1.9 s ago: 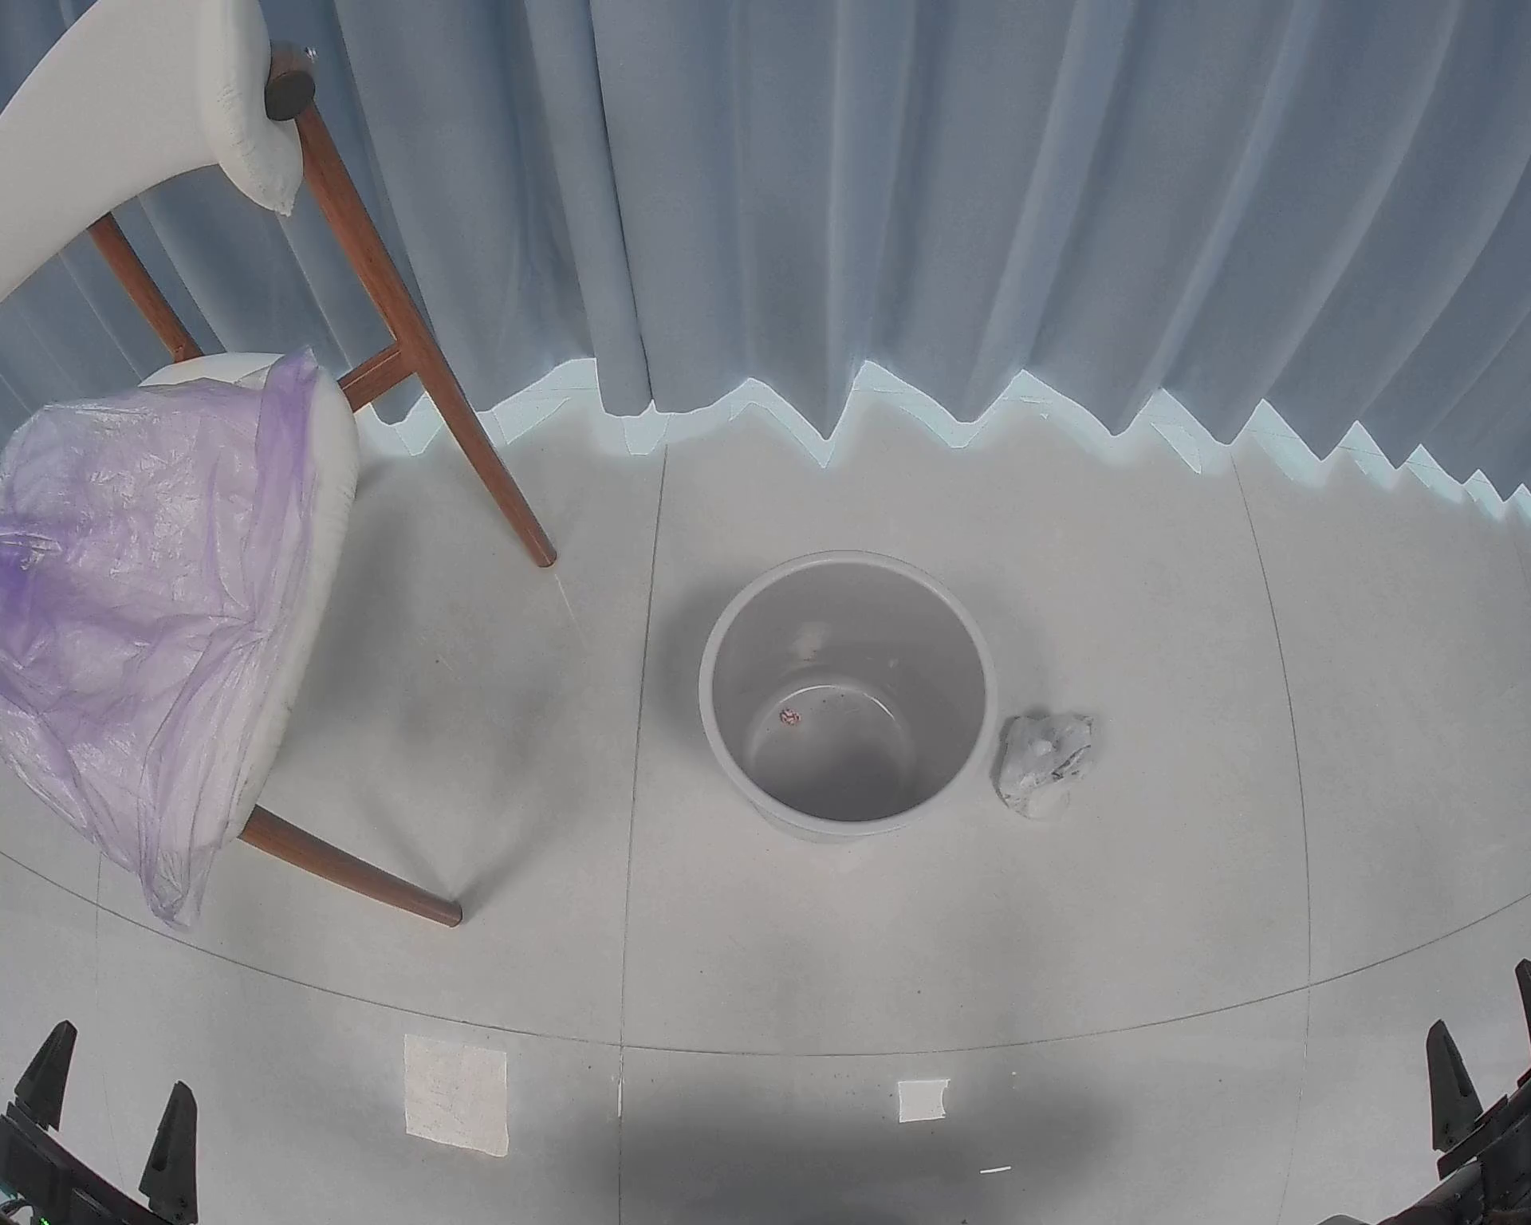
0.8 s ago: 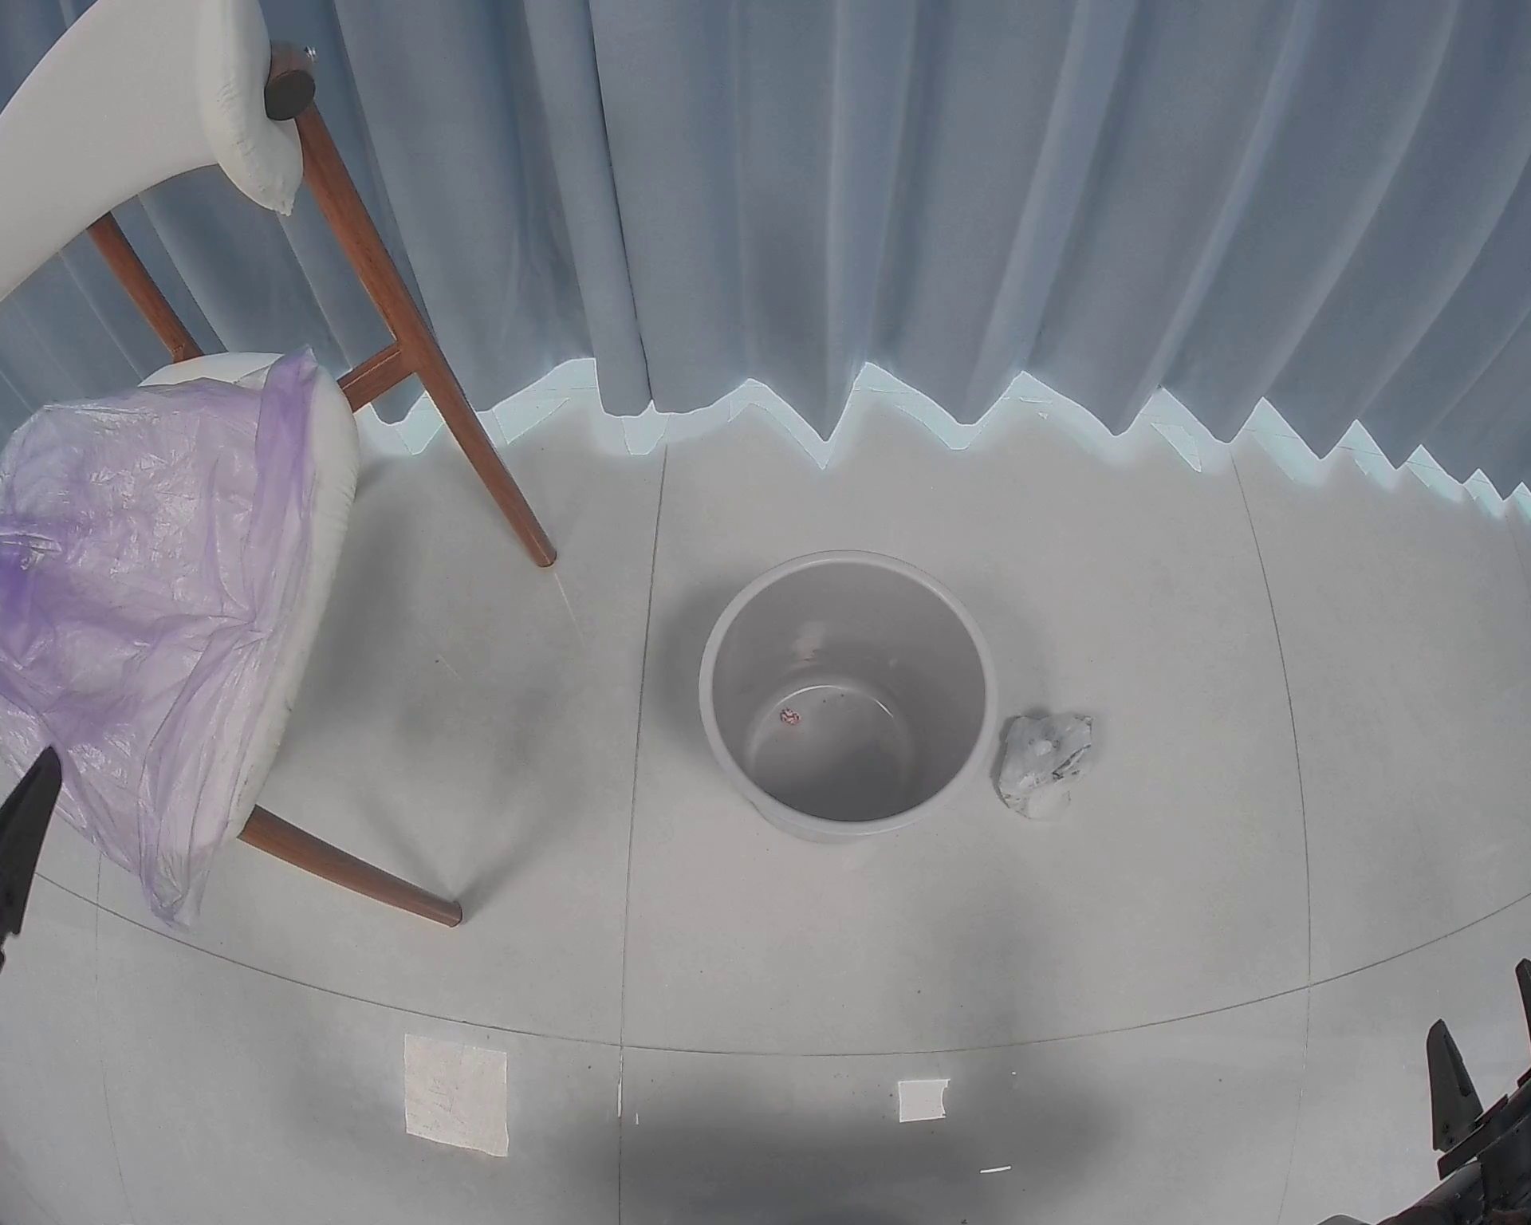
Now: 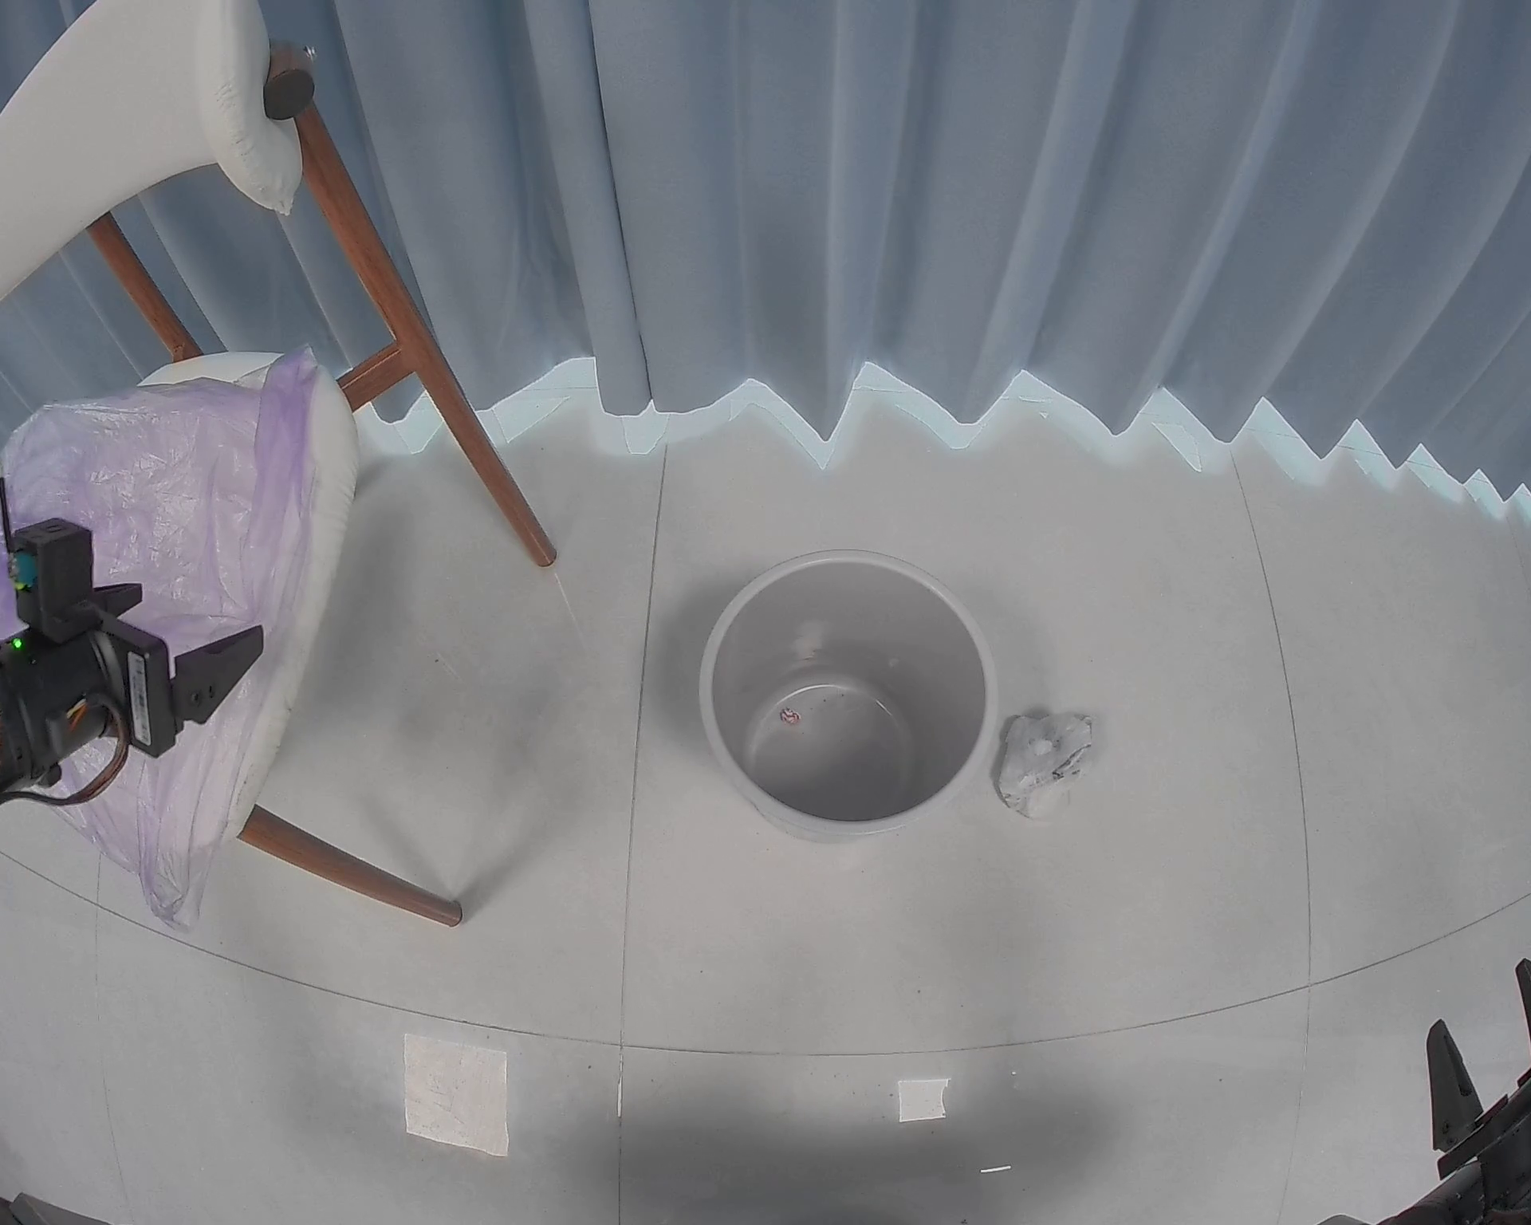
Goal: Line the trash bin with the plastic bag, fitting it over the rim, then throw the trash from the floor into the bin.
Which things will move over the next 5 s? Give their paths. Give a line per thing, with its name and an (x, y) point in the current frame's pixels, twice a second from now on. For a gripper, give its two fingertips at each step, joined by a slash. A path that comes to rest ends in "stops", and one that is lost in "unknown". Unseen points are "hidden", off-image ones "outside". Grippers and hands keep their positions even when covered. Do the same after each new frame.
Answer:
purple plastic bag: (139, 610) (139, 610) (132, 603) (172, 569) (440, 601) (685, 612) (878, 612) (820, 633) (725, 627) (706, 646) (757, 695)
robot's left gripper: (142, 591)/(255, 636) (200, 597)/(312, 638) (231, 622)/(237, 624) (262, 477)/(267, 478) (552, 426)/(559, 430) (871, 399)/(881, 403) (858, 407)/(868, 410) (661, 554)/(668, 560) (506, 481)/(513, 484) (681, 532)/(689, 536) (718, 549)/(726, 553)

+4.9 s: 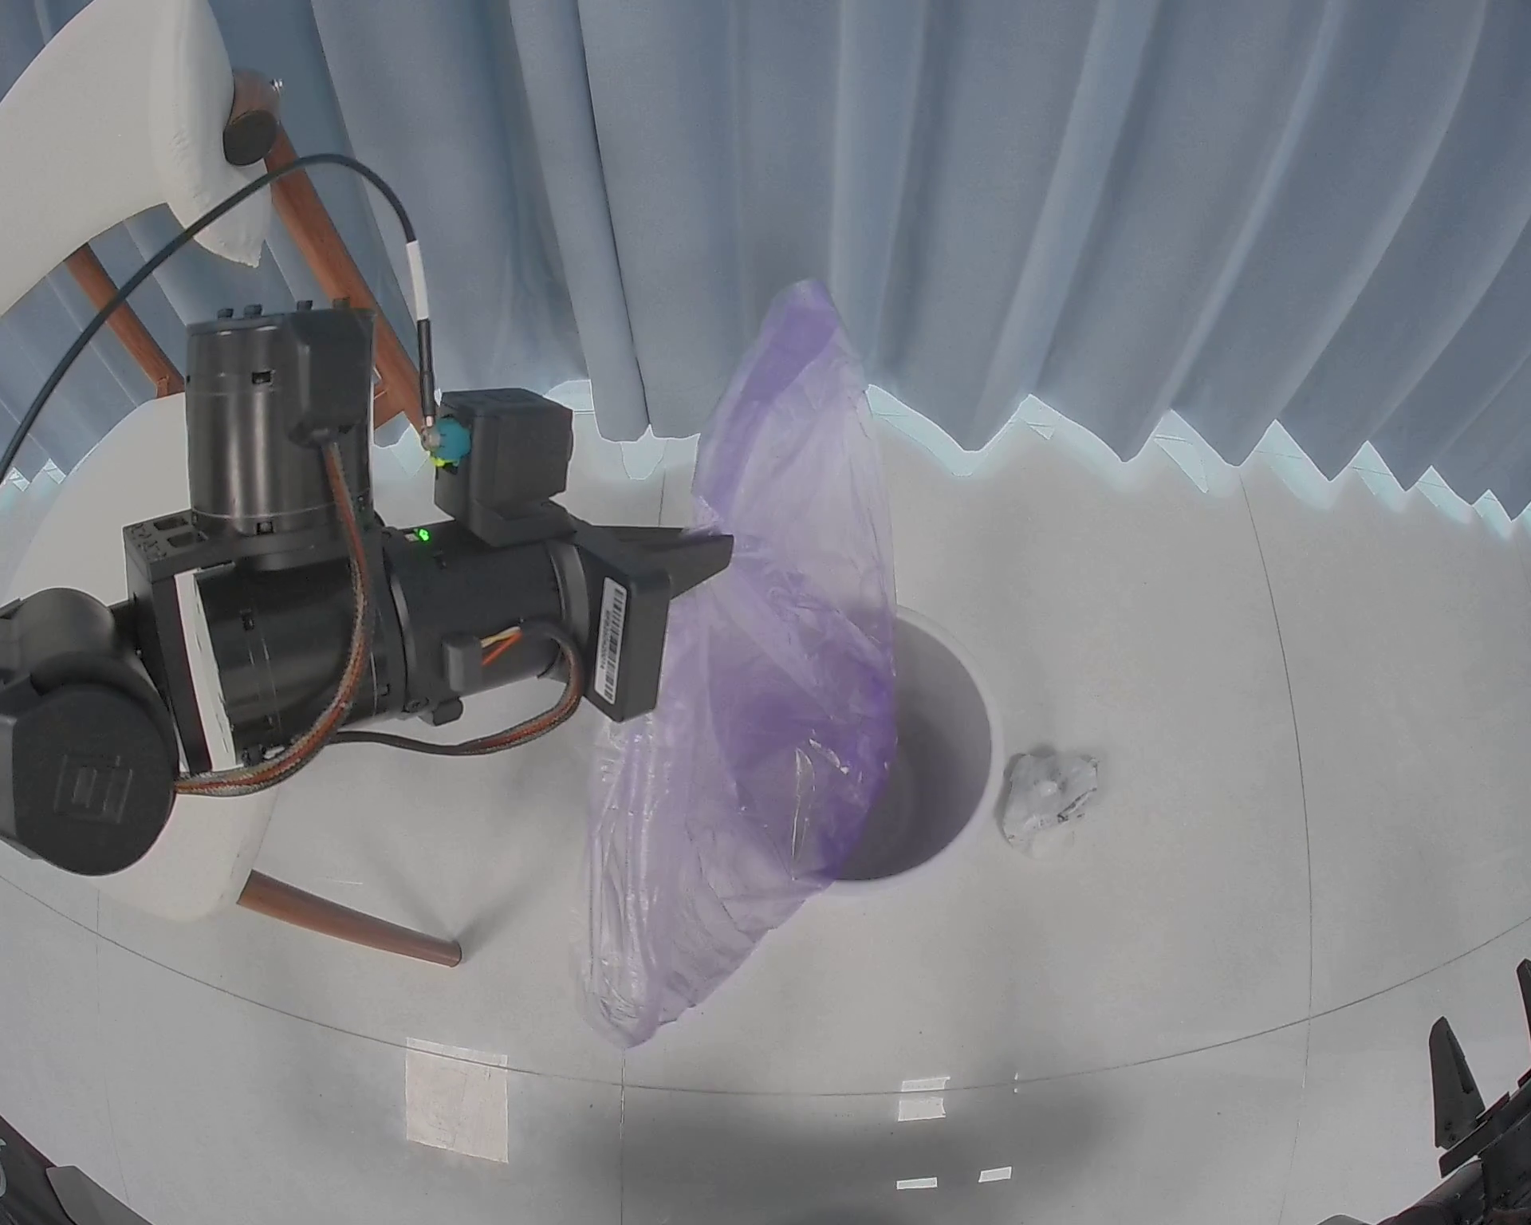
purple plastic bag: (751, 684) (780, 739) (777, 802) (792, 805) (806, 808) (809, 809) (808, 809) (805, 809) (807, 809) stops
robot's left gripper: (716, 545)/(724, 549) (754, 607)/(762, 611) (820, 761)/(828, 767) (848, 831)/(855, 839) (830, 872)/(837, 881) (822, 884)/(829, 892) (819, 893)/(826, 901) (819, 899)/(826, 908) (813, 896)/(820, 904) (829, 913)/(836, 921) (845, 932)/(852, 940)
robot's right gripper: (1442, 1024)/(1521, 972) (1440, 1026)/(1521, 972) (1474, 996)/outside (1434, 877)/(1463, 853) (1114, 849)/(1183, 829) (945, 820)/(1042, 807) (894, 769)/(995, 764) (870, 744)/(976, 745) (894, 761)/(998, 756) (877, 723)/(984, 723) (906, 723)/(931, 722)

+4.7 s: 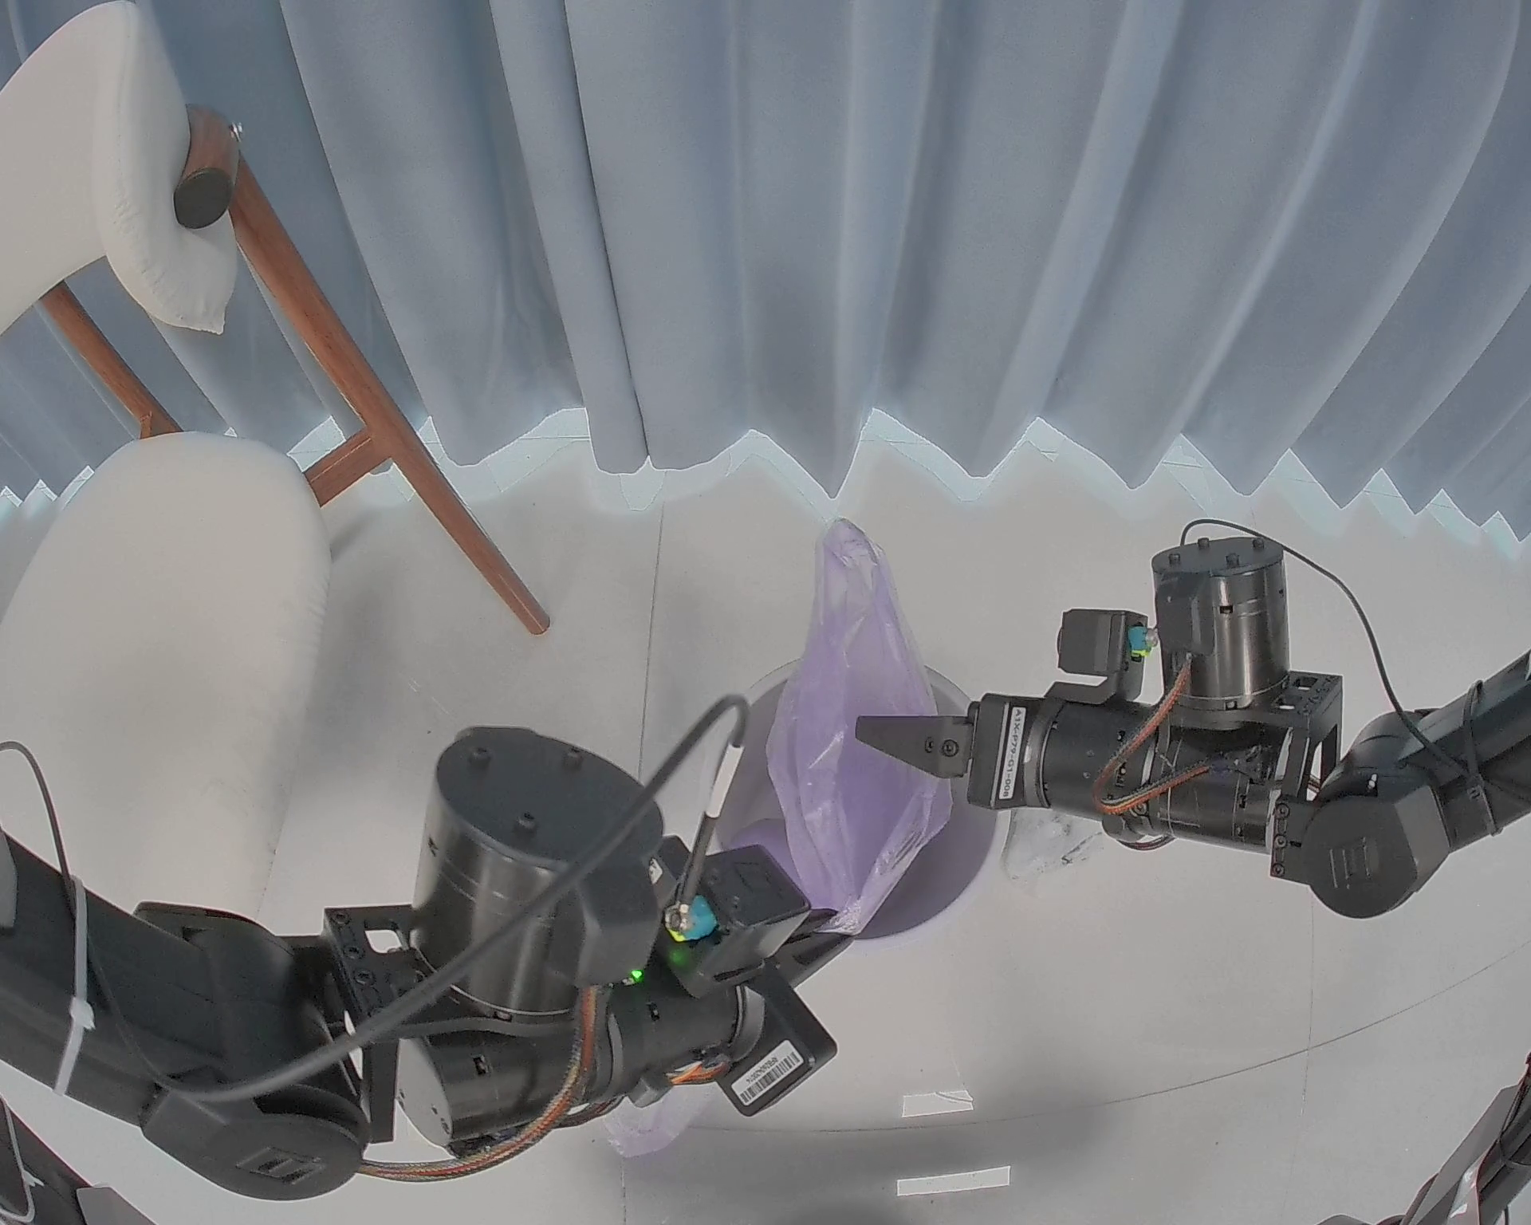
purple plastic bag: (809, 809) (823, 817) (837, 825) (852, 833) (852, 812) (853, 800) (859, 793) (861, 809) (865, 820) (876, 820) (865, 793)
robot's left gripper: (837, 923)/(844, 931) (852, 938)/(859, 946) (753, 849)/(896, 969) (669, 867)/(809, 982) (696, 863)/(830, 968) (673, 832)/(807, 924) (619, 827)/(753, 915) (644, 788)/(778, 867) (681, 810)/(771, 862) (768, 717)/(775, 719) (792, 623)/(799, 621)
robot's right gripper: (868, 732)/(978, 732) (908, 740)/(914, 739) (937, 739)/(944, 739) (953, 751)/(960, 750) (964, 736)/(970, 735) (972, 736)/(978, 736) (985, 715)/(991, 714) (999, 759)/(1005, 758) (1012, 752)/(1018, 751) (1072, 713)/(1077, 713) (1032, 706)/(1037, 706)

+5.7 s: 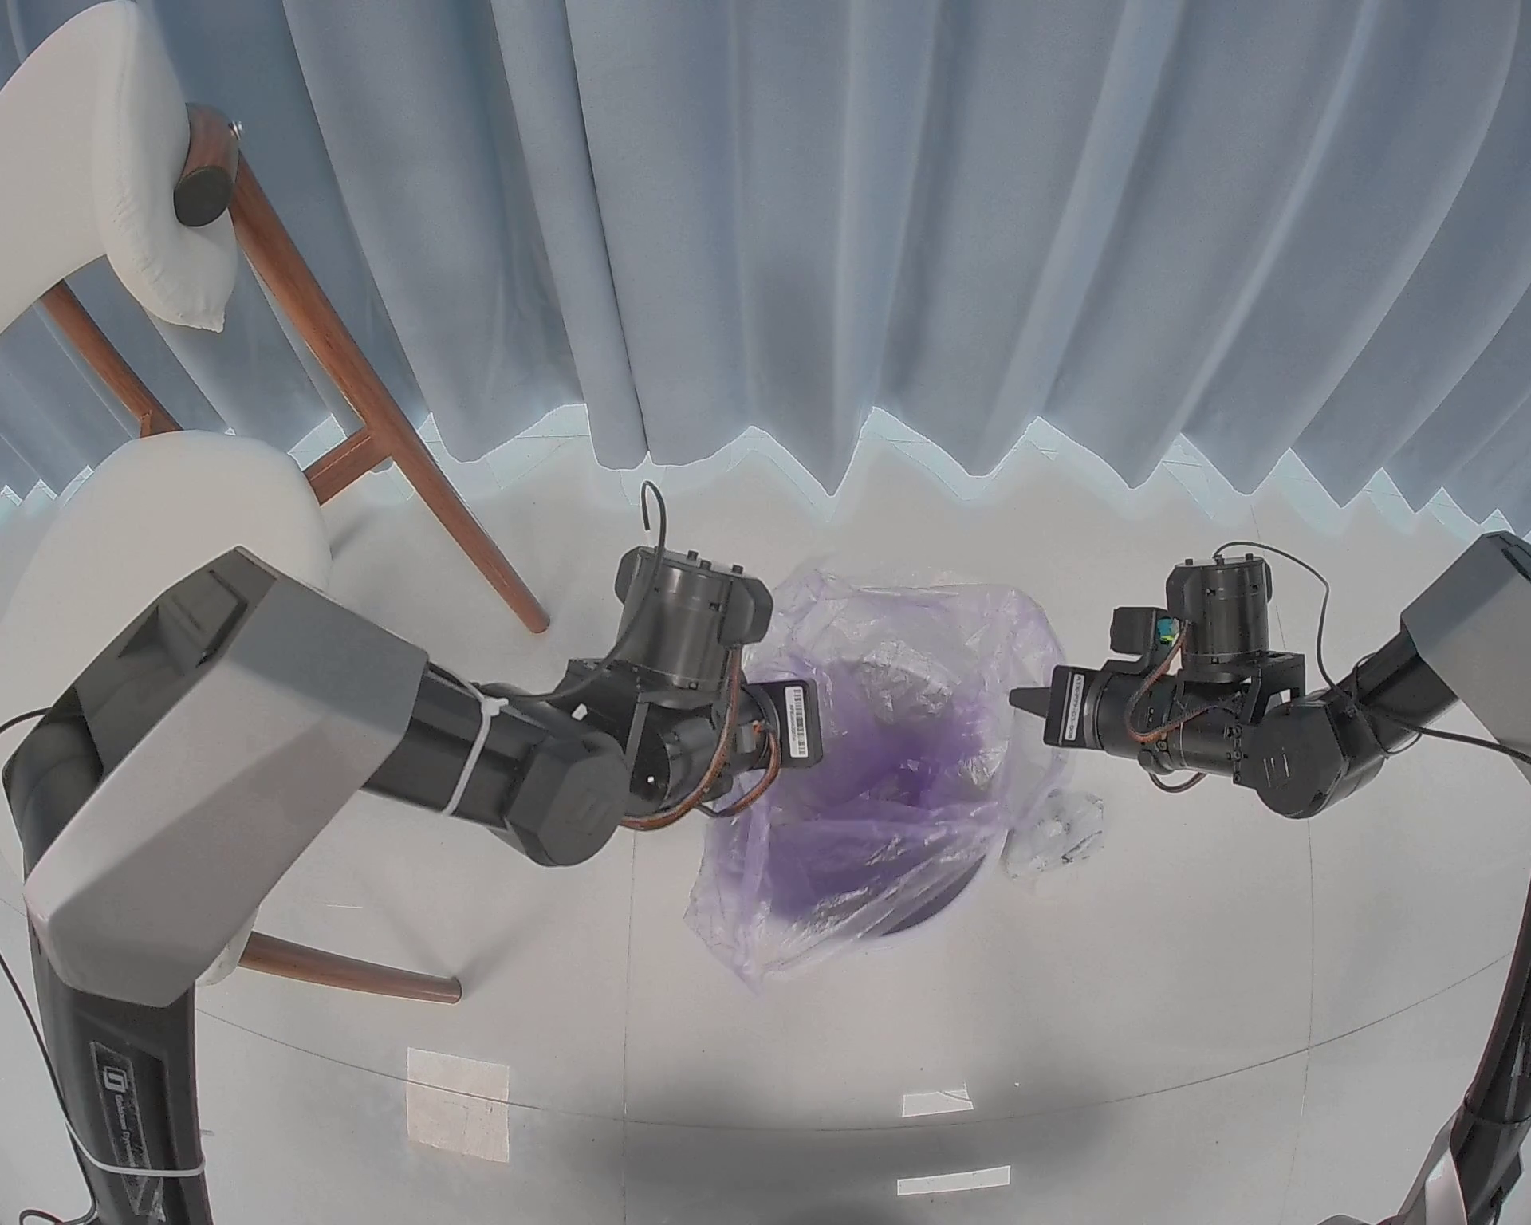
purple plastic bag: (873, 763) (876, 718) (868, 730) (859, 730) (855, 730) (851, 730) (847, 732) (844, 735) (844, 735) (853, 733) (863, 738)
robot's left gripper: (775, 706)/(781, 706) (738, 658)/(744, 657) (703, 668)/(708, 667) (664, 704)/(670, 703) (635, 743)/(641, 742) (629, 743)/(665, 733) (525, 787)/(635, 730) (611, 773)/(696, 647) (707, 710)/(770, 574) (761, 708)/(766, 697) (723, 823)/(727, 818)
robot's right gripper: (1018, 702)/(1023, 703) (1037, 648)/(1042, 649) (1040, 664)/(1045, 665) (1034, 721)/(1038, 722) (1026, 735)/(1031, 735) (1011, 722)/(1065, 734) (1074, 676)/(1123, 738) (1066, 629)/(1096, 734) (1006, 592)/(1034, 699) (979, 685)/(982, 694) (1004, 815)/(1008, 820)

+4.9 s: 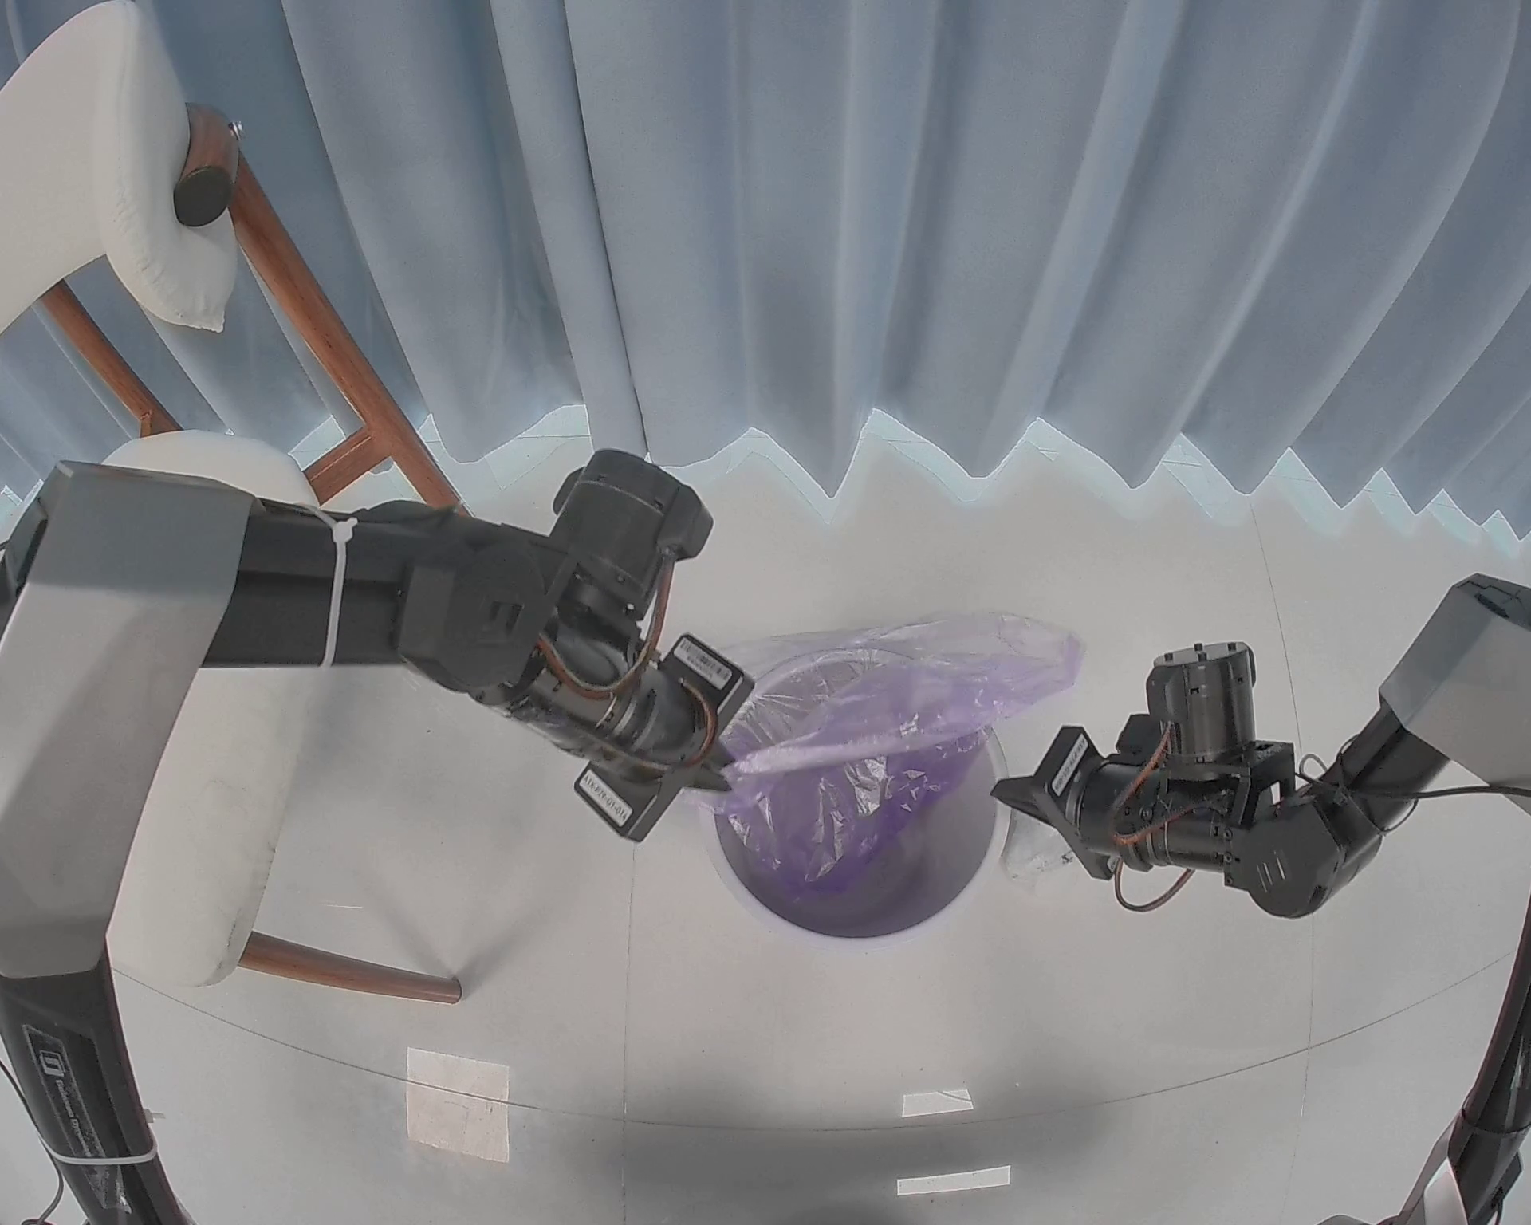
purple plastic bag: (861, 732) (868, 761) (871, 766) (869, 774) (872, 790) (872, 795) (865, 800) (860, 809) stops
robot's left gripper: (732, 779)/(736, 773) (725, 959)/(731, 955) (740, 969)/(746, 965) (736, 978)/(742, 974) (709, 1003)/(716, 1001) (688, 1004)/(695, 1004) (685, 969)/(691, 968) (624, 978)/(717, 968) (581, 995)/(713, 973) (581, 800)/(708, 769) (644, 747)/(770, 738)
robot's right gripper: (999, 794)/(1003, 798) (1031, 872)/(1035, 876) (962, 810)/(1023, 865) (954, 800)/(966, 811) (1019, 914)/(1024, 915) (1038, 896)/(1042, 897) (1026, 881)/(1030, 883) (1001, 877)/(1078, 895) (1046, 839)/(1116, 858) (1088, 759)/(1155, 785) (1080, 764)/(1148, 794)

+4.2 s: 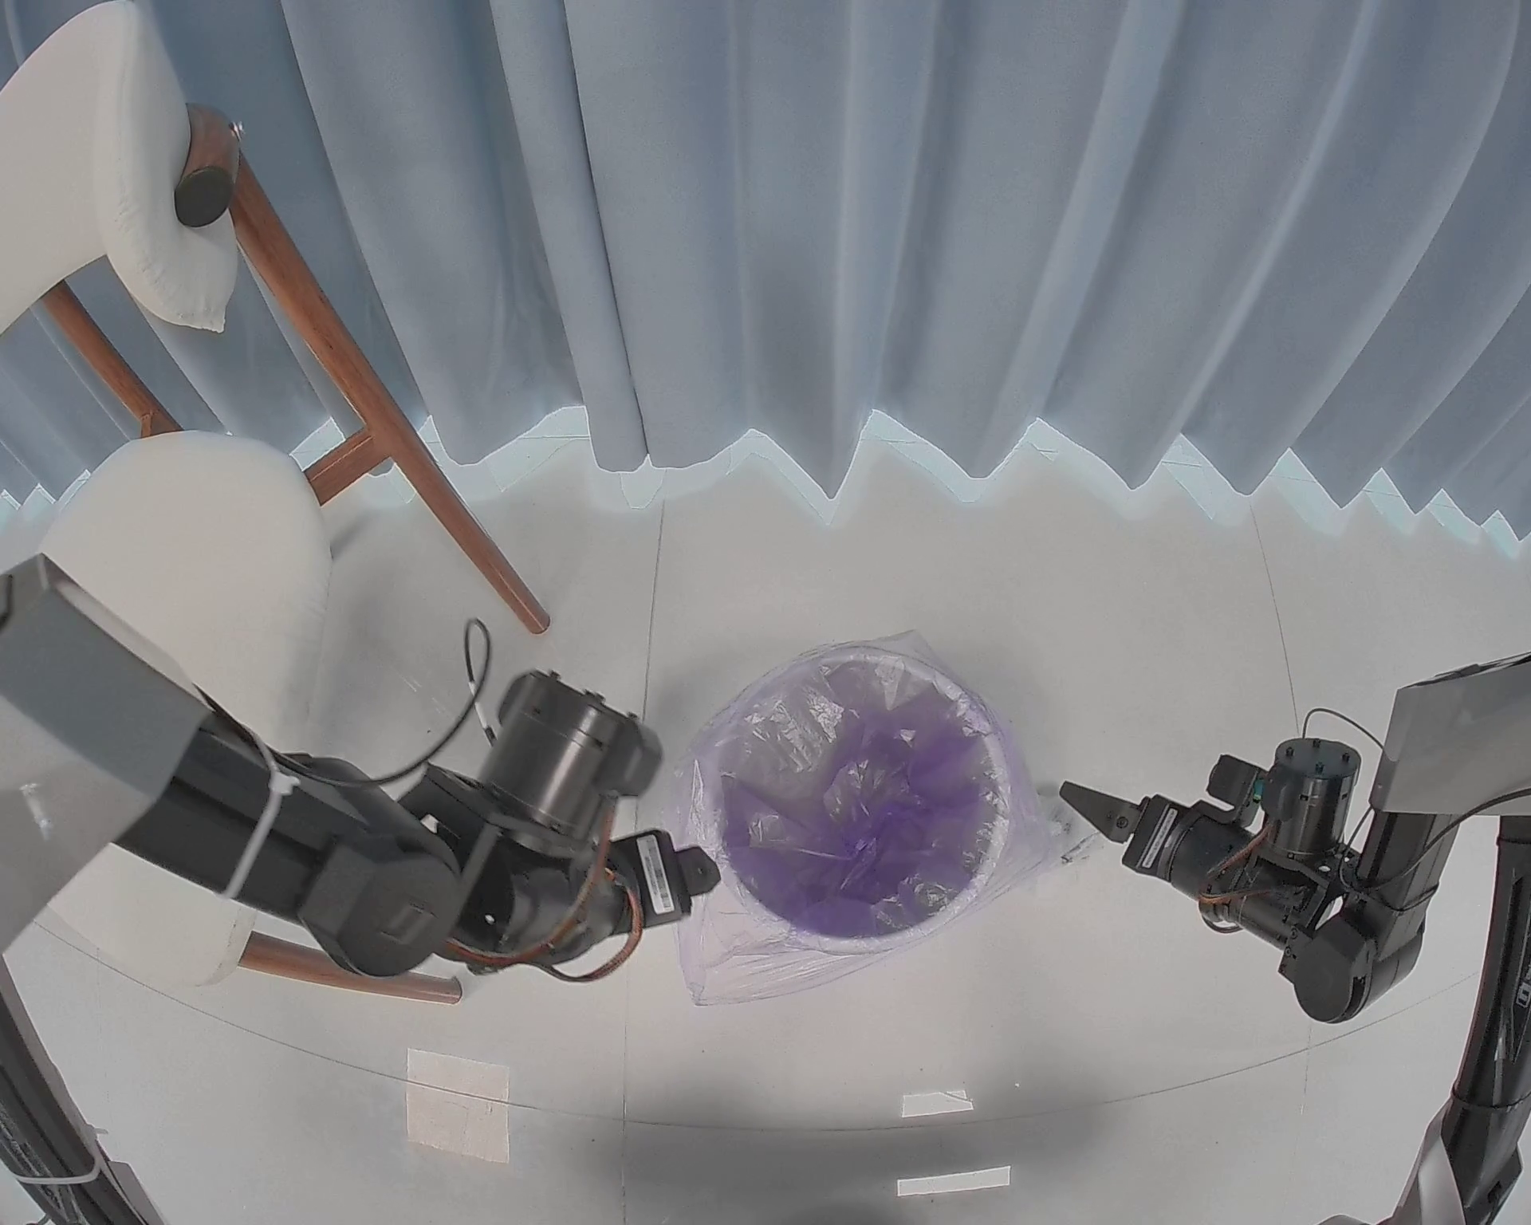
robot's left gripper: (578, 912)/(709, 878) (617, 765)/(743, 734) (643, 717)/(768, 725) (642, 733)/(754, 744) (653, 706)/(659, 706) (651, 706)/(657, 706) (652, 760)/(657, 760) (646, 737)/(651, 737) (558, 712)/(671, 704) (465, 681)/(591, 666) (400, 685)/(528, 669)
robot's right gripper: (1068, 797)/(1135, 819) (1092, 752)/(1160, 779) (1078, 765)/(1146, 795) (1079, 775)/(1147, 805) (1071, 799)/(1141, 825) (1068, 808)/(1139, 833) (1069, 807)/(1141, 833) (1067, 806)/(1139, 833) (1072, 800)/(1144, 826) (1041, 750)/(1113, 729) (973, 723)/(1036, 665)

